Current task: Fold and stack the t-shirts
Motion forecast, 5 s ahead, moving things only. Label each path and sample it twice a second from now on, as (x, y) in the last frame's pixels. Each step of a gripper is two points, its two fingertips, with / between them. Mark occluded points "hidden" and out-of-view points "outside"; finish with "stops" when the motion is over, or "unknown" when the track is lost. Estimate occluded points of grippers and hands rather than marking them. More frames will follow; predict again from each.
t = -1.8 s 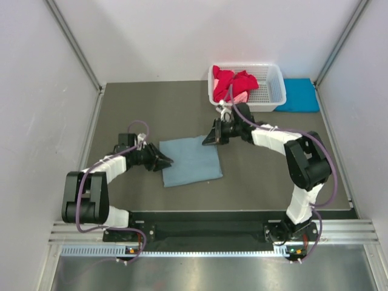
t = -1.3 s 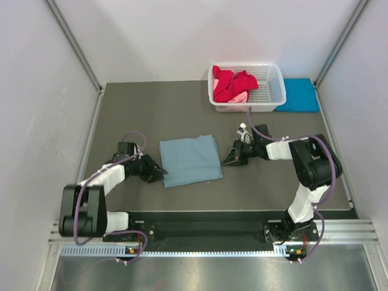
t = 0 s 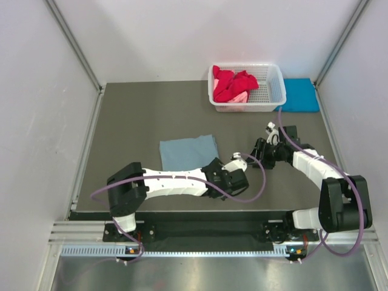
grey-blue folded t-shirt: (190, 161) (190, 161) (190, 161) (190, 161) (190, 161) (190, 161) (190, 161) (191, 161) (199, 160) (226, 157) (268, 139)
robot's left gripper: (206, 174)/(220, 187) (213, 175)/(220, 188) (217, 177)/(219, 183) (217, 179)/(217, 179) (215, 171)/(215, 171) (214, 169)/(214, 169) (213, 167)/(213, 167) (212, 167)/(212, 168) (185, 156)/(197, 162) (166, 162)/(179, 167) (166, 168)/(179, 175)
robot's right gripper: (245, 163)/(253, 166) (245, 163)/(253, 166) (244, 166)/(252, 170) (240, 162)/(248, 167) (226, 153)/(236, 161) (211, 152)/(220, 160) (206, 148)/(213, 154) (208, 150)/(209, 150) (215, 149)/(215, 150) (246, 146)/(246, 146) (286, 122)/(286, 122)

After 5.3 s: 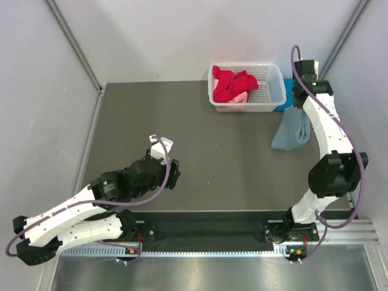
grey-blue folded t-shirt: (292, 127) (305, 97) (294, 68) (291, 70) (293, 80) (294, 84) (294, 85) (295, 86) (298, 87) stops
robot's left gripper: (166, 166)/(180, 172) (167, 163)/(180, 168) (171, 162)/(184, 167) (172, 162)/(184, 165) (172, 159)/(184, 162) (177, 151)/(189, 153) (176, 150)/(188, 152) (176, 152)/(188, 154) (175, 155)/(187, 157) (175, 157)/(187, 159) (176, 153)/(188, 155)
robot's right gripper: (308, 107)/(308, 107) (318, 76)/(319, 76) (308, 50)/(308, 49) (300, 51)/(301, 51) (308, 66)/(309, 66) (313, 78)/(313, 78) (311, 82)/(311, 82) (311, 83)/(311, 83) (310, 84)/(311, 84) (310, 84)/(314, 84) (323, 60)/(335, 62)

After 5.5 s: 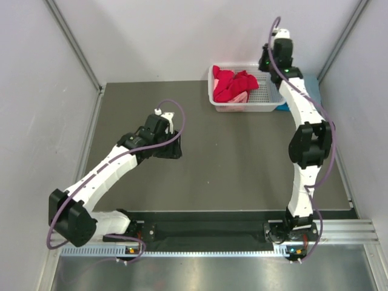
white plastic basket: (247, 87) (243, 88) (235, 90) (226, 94) stops
red t-shirt: (233, 84) (230, 85) (224, 87) (215, 90) stops
pink t-shirt: (233, 95) (230, 95) (222, 97) (214, 101) stops
robot's left gripper: (169, 153)/(181, 154) (164, 153)/(176, 154) (161, 155)/(174, 156) (161, 156)/(174, 157) (163, 152)/(176, 153) (164, 149)/(176, 149) (163, 148)/(175, 148) (165, 150)/(177, 150) (165, 150)/(177, 150) (163, 150)/(176, 149) (166, 155)/(178, 153)
robot's right gripper: (259, 62)/(261, 62) (217, 88)/(217, 88) (199, 92)/(199, 92) (190, 96)/(190, 96) (196, 89)/(197, 90) (282, 65)/(282, 65) (283, 105)/(283, 105) (288, 109)/(288, 109) (311, 92)/(311, 92) (313, 99)/(313, 99) (281, 83)/(281, 83)

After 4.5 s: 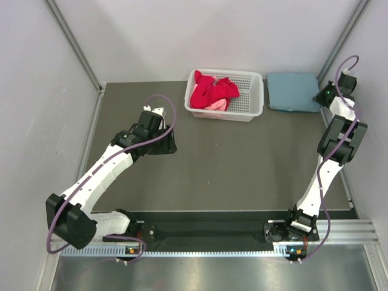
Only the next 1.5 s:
robot's left gripper: (163, 150)/(176, 149) (166, 156)/(178, 153) (170, 178)/(181, 175) (178, 185)/(183, 181)
robot's right gripper: (313, 99)/(313, 99) (280, 83)/(280, 83) (242, 164)/(242, 164) (245, 176)/(246, 178)

